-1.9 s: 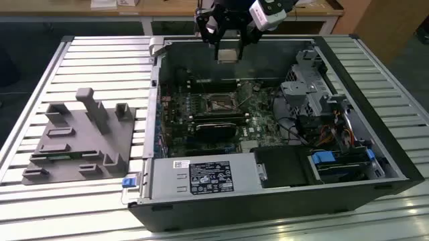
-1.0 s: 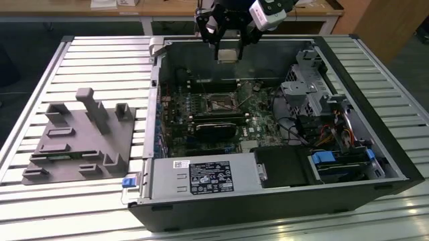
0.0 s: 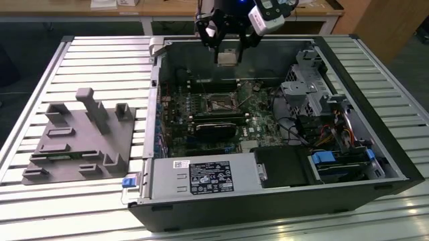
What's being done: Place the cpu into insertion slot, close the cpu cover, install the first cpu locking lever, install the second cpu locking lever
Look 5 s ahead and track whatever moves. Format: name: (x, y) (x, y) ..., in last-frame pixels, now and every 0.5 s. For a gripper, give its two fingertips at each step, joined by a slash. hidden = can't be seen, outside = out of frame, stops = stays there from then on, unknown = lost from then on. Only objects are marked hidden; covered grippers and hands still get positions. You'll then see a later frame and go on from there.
square silver CPU chip: (227, 59) (227, 62) (226, 65) (226, 68) (226, 71) (226, 73) (225, 76) (225, 78) (224, 80) (224, 82) (224, 84)
gripper: (236, 65)/(217, 66) (235, 69)/(217, 69) (235, 71)/(217, 72) (235, 74)/(216, 75) (234, 77)/(216, 77) (234, 79)/(216, 79) (233, 81)/(216, 81) (233, 83)/(215, 83) (232, 85)/(215, 85) (232, 86)/(215, 86) (231, 88)/(215, 89)

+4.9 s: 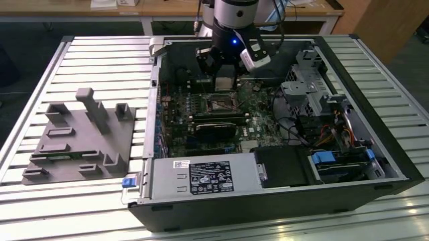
gripper: (232, 88)/(215, 88) (232, 90)/(215, 91) (232, 92)/(215, 92) (232, 92)/(215, 93) (232, 93)/(216, 92) (232, 93)/(216, 92) (233, 94)/(216, 92) stops

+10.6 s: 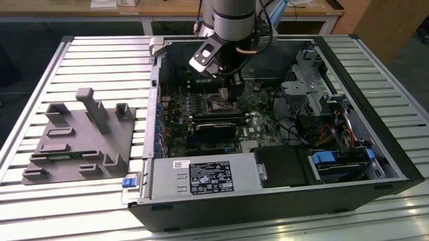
square silver CPU chip: (226, 93) (226, 94) (226, 94) (226, 95) (225, 95) (224, 96) (223, 96) (222, 97) (221, 98) stops
gripper: (231, 104)/(228, 92) (233, 105)/(230, 93) (233, 106)/(229, 93) (231, 107)/(228, 95) (230, 106)/(227, 94) (229, 106)/(225, 94) (227, 107)/(223, 95) (225, 108)/(222, 97) stops

